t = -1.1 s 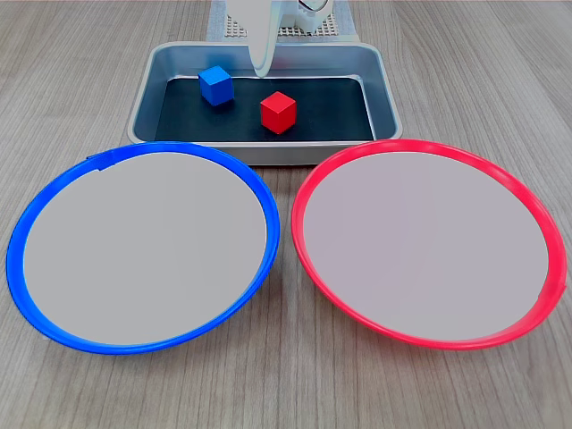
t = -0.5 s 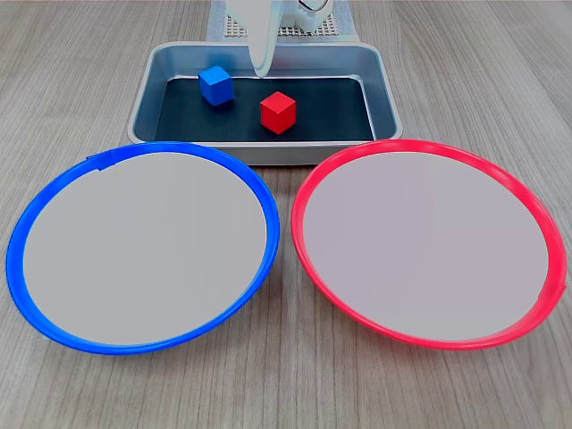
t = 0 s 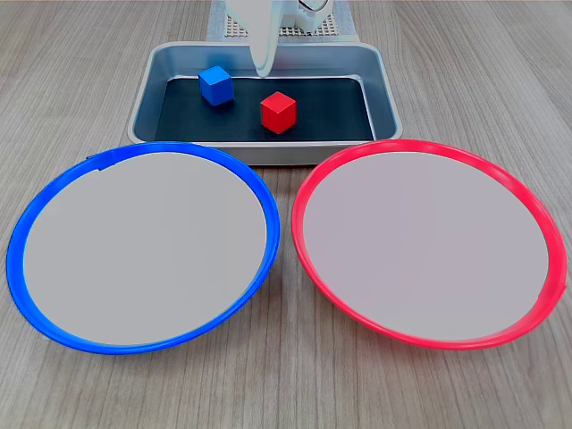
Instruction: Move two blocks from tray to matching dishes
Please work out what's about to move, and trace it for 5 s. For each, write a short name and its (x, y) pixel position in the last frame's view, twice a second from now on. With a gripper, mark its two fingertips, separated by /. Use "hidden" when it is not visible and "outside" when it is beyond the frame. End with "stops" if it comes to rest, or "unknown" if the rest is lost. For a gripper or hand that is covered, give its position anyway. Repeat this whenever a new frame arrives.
red cube: (278, 113) (278, 113) (277, 110) (371, 146) (419, 223) (399, 289) stops
blue cube: (215, 86) (215, 86) (215, 86) (215, 86) (215, 86) (215, 86) (215, 86) (219, 85) (197, 121) (149, 216) (151, 274)
white robot gripper: (263, 75)/(261, 71) (257, 93)/(278, 97) (256, 107)/(292, 118) (353, 143)/(393, 163) (337, 125)/(365, 140) (226, 67)/(235, 71) (196, 66)/(226, 84) (202, 75)/(230, 93) (188, 117)/(190, 132) (167, 152)/(152, 160) (215, 109)/(212, 109)

